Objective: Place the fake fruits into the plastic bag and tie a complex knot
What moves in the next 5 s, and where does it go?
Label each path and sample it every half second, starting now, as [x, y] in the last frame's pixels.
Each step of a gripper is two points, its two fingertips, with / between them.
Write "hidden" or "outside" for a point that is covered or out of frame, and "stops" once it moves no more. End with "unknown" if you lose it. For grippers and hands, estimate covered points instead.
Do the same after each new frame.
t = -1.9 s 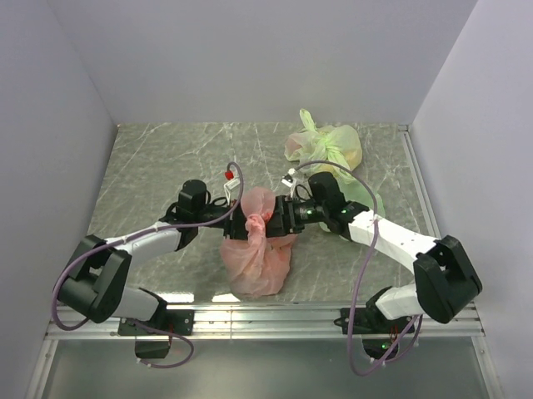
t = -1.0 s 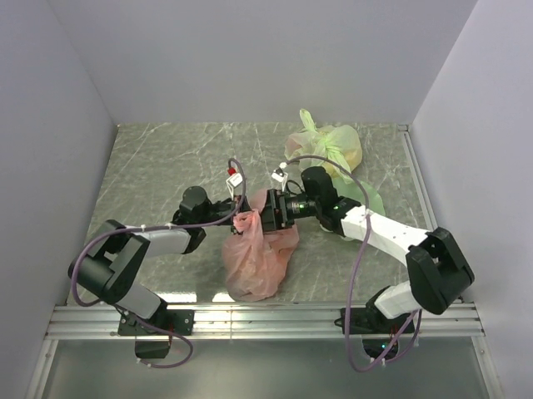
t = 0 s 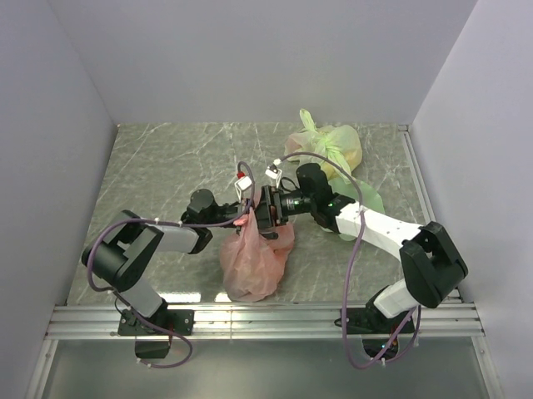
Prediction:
robot's left gripper: [278, 236]/[278, 236] [278, 236]/[278, 236] [278, 237]/[278, 237] [282, 242]/[282, 242] [283, 245]/[283, 245] [284, 248]/[284, 248] [284, 248]/[284, 248] [285, 248]/[285, 248] [285, 248]/[285, 248] [280, 244]/[280, 245] [227, 212]/[232, 233]
robot's right gripper: [243, 228]/[252, 227] [263, 240]/[272, 231] [275, 232]/[278, 230] [269, 223]/[270, 223] [268, 224]/[271, 223] [276, 232]/[279, 230] [288, 236]/[290, 235] [283, 240]/[285, 239] [279, 240]/[280, 240] [281, 241]/[281, 241] [284, 240]/[284, 240]

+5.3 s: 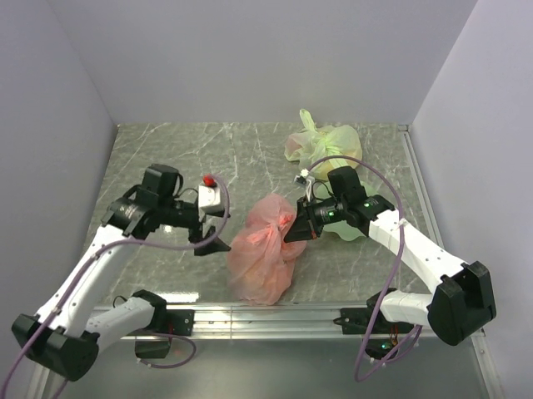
pink plastic bag with fake fruits: [266, 251] [266, 251] [264, 249] [263, 244] stops
robot's left gripper: [229, 216]/[231, 247] [256, 216]/[257, 239] [244, 218]/[244, 218] [217, 217]/[217, 217] [210, 218]/[213, 220] [208, 207]/[220, 219] [208, 207]/[220, 220] [209, 209]/[222, 223] [209, 211]/[220, 224] [220, 210]/[227, 219] [212, 214]/[212, 214]
robot's right gripper: [284, 239]/[284, 239] [284, 240]/[284, 240] [294, 244]/[294, 244] [316, 235]/[316, 235] [316, 234]/[318, 232] [307, 242]/[319, 230] [303, 243]/[311, 237] [303, 239]/[309, 235] [305, 241]/[311, 236] [306, 240]/[310, 237] [315, 238]/[315, 238]

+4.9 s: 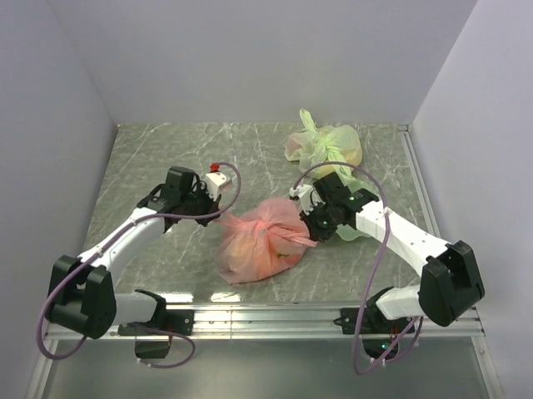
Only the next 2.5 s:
pink plastic bag with fake fruits: [263, 241] [259, 239] [252, 232] [249, 234] [241, 212] [242, 218]
robot's left gripper: [219, 214]/[219, 214] [199, 219]/[199, 219] [190, 212]/[190, 212] [182, 220]/[182, 220] [177, 191]/[177, 191] [177, 207]/[187, 212]
robot's right gripper: [313, 239]/[313, 239] [319, 229]/[319, 229] [325, 216]/[325, 216] [320, 220]/[320, 220] [315, 196]/[315, 196] [312, 217]/[316, 211]

